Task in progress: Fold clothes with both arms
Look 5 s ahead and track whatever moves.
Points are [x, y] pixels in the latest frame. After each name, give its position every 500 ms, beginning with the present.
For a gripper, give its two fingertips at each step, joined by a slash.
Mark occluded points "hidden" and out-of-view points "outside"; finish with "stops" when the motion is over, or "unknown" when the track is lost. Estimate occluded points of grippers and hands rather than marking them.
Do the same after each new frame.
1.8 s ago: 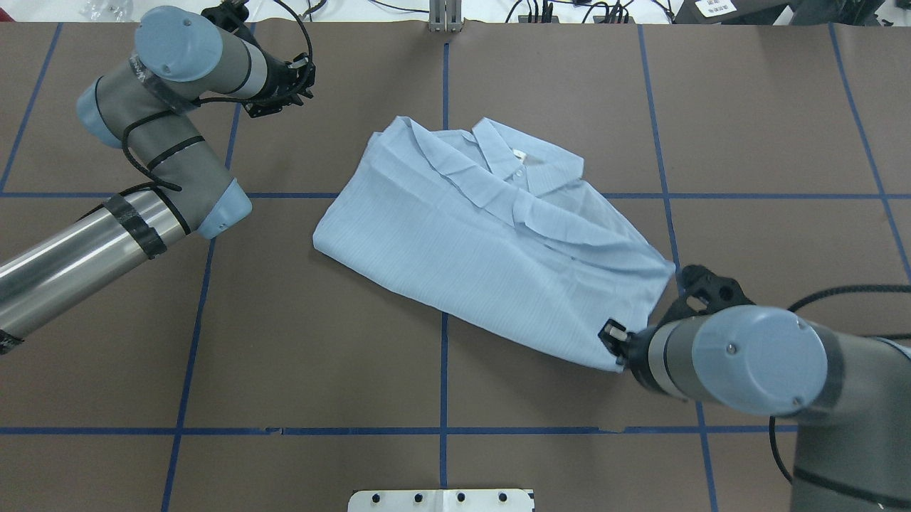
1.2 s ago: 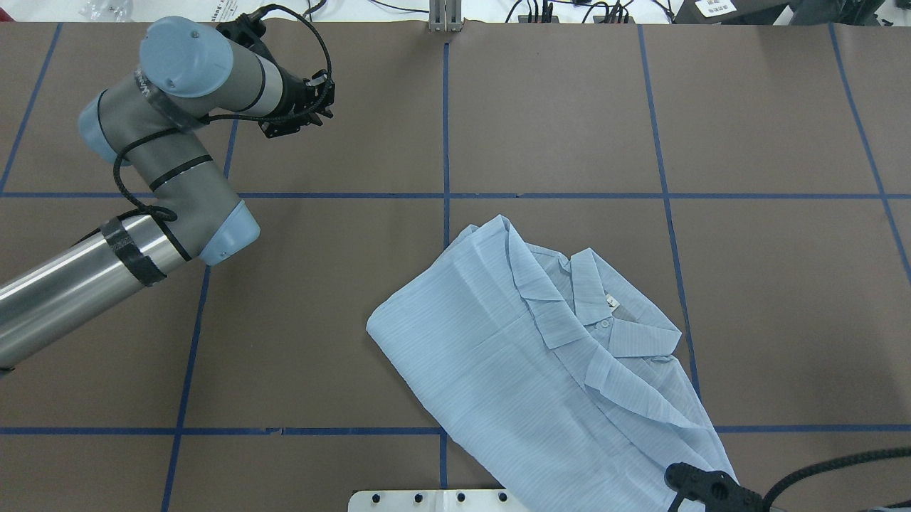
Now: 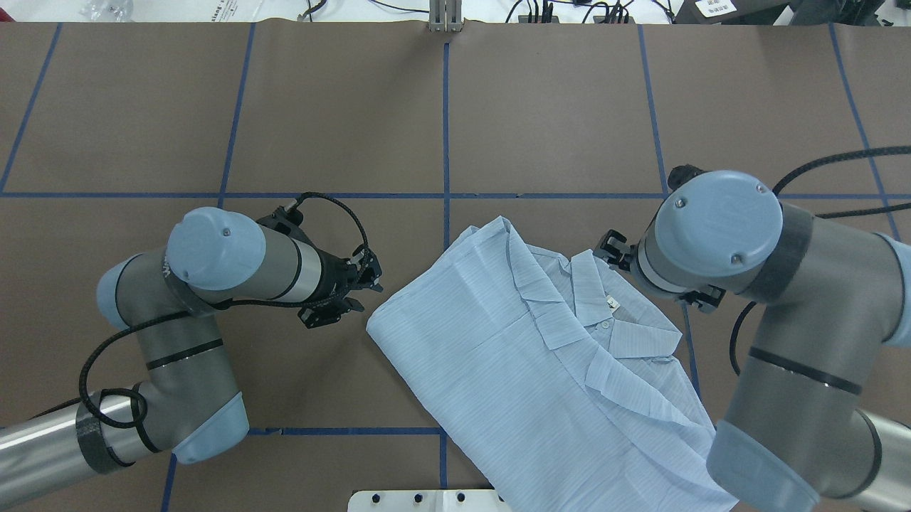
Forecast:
light blue collared shirt: [548, 377] [548, 377] [548, 377] [547, 375] [499, 347] [469, 315] [443, 282] [434, 272] stops
robot's left gripper: [361, 302]/[378, 284] [359, 339]/[379, 320] [366, 347]/[381, 332] [370, 322]/[370, 322] [345, 235]/[345, 235] [349, 145]/[349, 145] [346, 109]/[348, 107] [285, 104]/[295, 98] [260, 109]/[270, 102] stops
robot's right gripper: [616, 270]/[676, 301] [610, 231]/[665, 261] [610, 231]/[665, 260] [612, 231]/[666, 260] [613, 232]/[667, 261] [604, 232]/[658, 261] [567, 232]/[620, 260] [520, 251]/[574, 274] [471, 303]/[528, 307] [459, 341]/[513, 323] [458, 370]/[508, 343]

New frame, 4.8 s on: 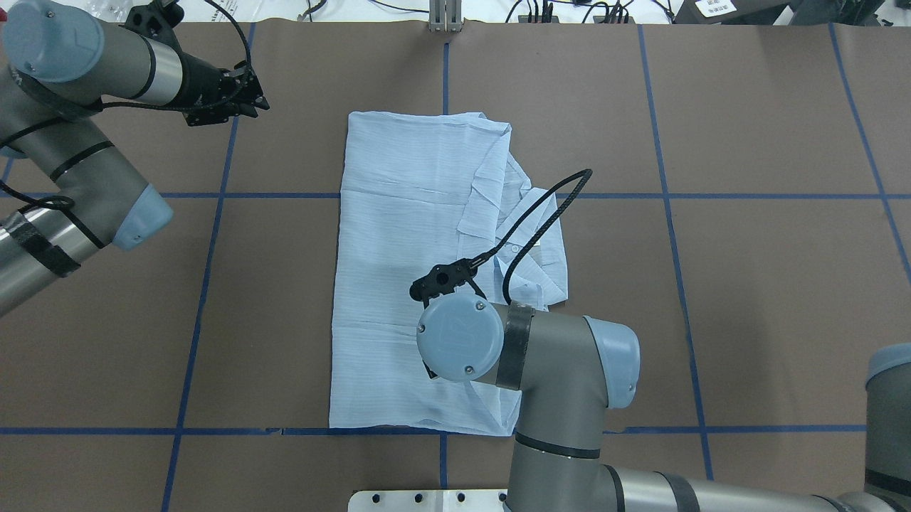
robot's right gripper: [455, 360]/[507, 335] [465, 380]/[513, 353] [485, 389]/[532, 361] [543, 384]/[590, 353] [566, 372]/[614, 342] [517, 325]/[567, 297] [479, 309]/[527, 285] [510, 311]/[558, 288] [583, 308]/[631, 281] [578, 307]/[632, 291] [522, 336]/[578, 356]

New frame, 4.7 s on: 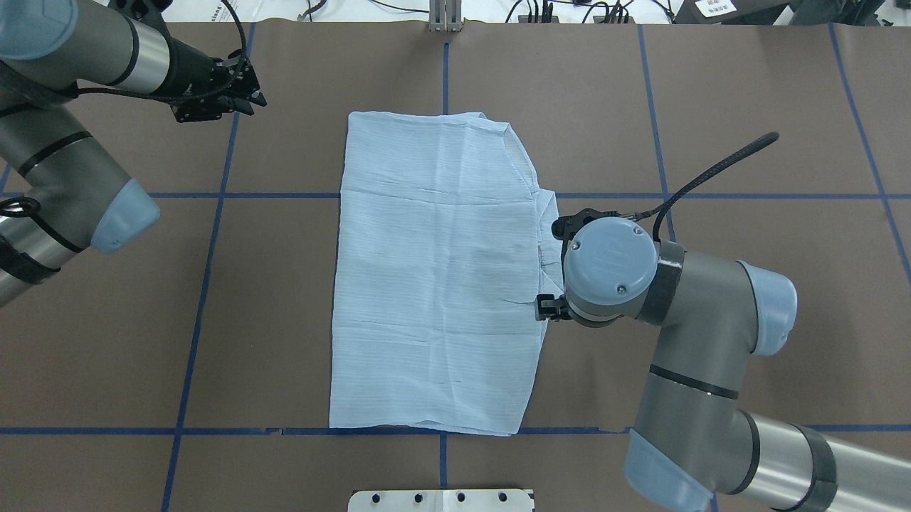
robot's left gripper: [252, 109]/[264, 101] [249, 112]/[263, 103] [240, 121]/[267, 104] stops
robot's right gripper: [559, 315]/[617, 310] [505, 350]/[556, 383] [493, 362]/[525, 410] [483, 361]/[508, 410] [481, 377]/[507, 426] [485, 381]/[510, 428] [487, 387]/[511, 432] [489, 395]/[510, 435] [490, 401]/[506, 430] [495, 413]/[496, 414] [495, 406]/[496, 407]

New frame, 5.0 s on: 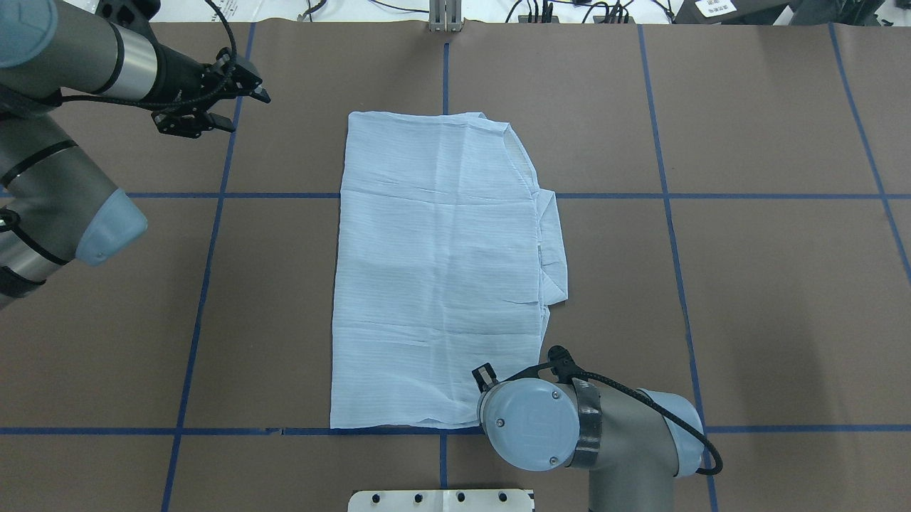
light blue collared shirt: [441, 272] [443, 272] [444, 272] [444, 272] [444, 272] [444, 272] [444, 272] [445, 264] [448, 246] [446, 225] [444, 205]
robot's left gripper: [236, 125]/[267, 100] [283, 224]/[324, 188] [308, 362]/[344, 325] [328, 427]/[358, 394] [335, 435]/[364, 403] [341, 433]/[368, 404] [352, 420]/[359, 413] [361, 412]/[361, 412] [359, 322]/[359, 321] [350, 218]/[351, 218] [347, 161]/[347, 160]
robot's right gripper: [495, 406]/[496, 408] [505, 403]/[505, 404] [511, 404]/[511, 405] [511, 405]/[511, 406] [510, 405]/[511, 406] [510, 406]/[511, 407] [510, 406]/[511, 407] [512, 405]/[513, 406] [523, 349]/[523, 351] [529, 240]/[529, 241] [507, 162]/[508, 162]

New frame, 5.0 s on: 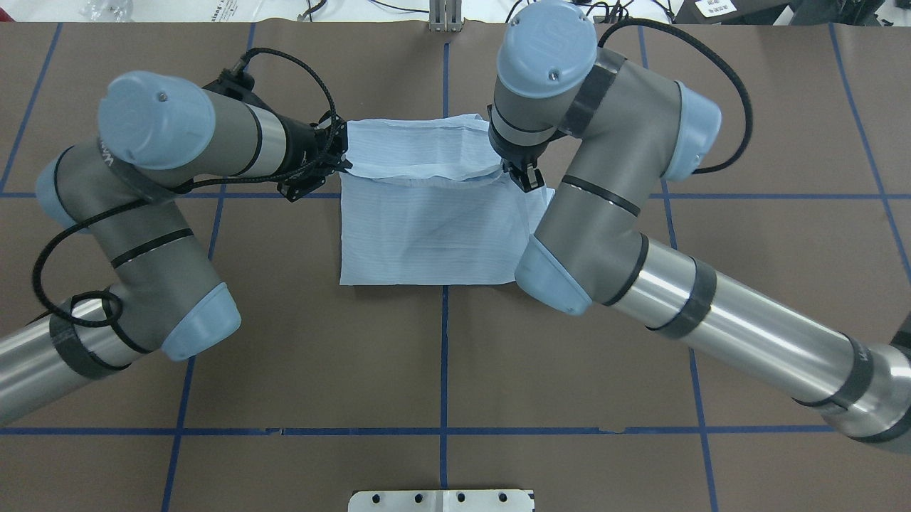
robot's left gripper: [346, 165]/[346, 164] [353, 132]/[353, 132] [338, 110]/[345, 103] [313, 89]/[338, 58] [270, 89]/[302, 67] [150, 99]/[188, 97] outside/[38, 98] outside outside outside outside
robot's right gripper: [509, 167]/[509, 168] [505, 134]/[506, 135] [506, 112]/[516, 125] [519, 59]/[552, 95] [569, 40]/[609, 72] [692, 65]/[744, 84] [839, 90]/[896, 96] outside outside outside outside

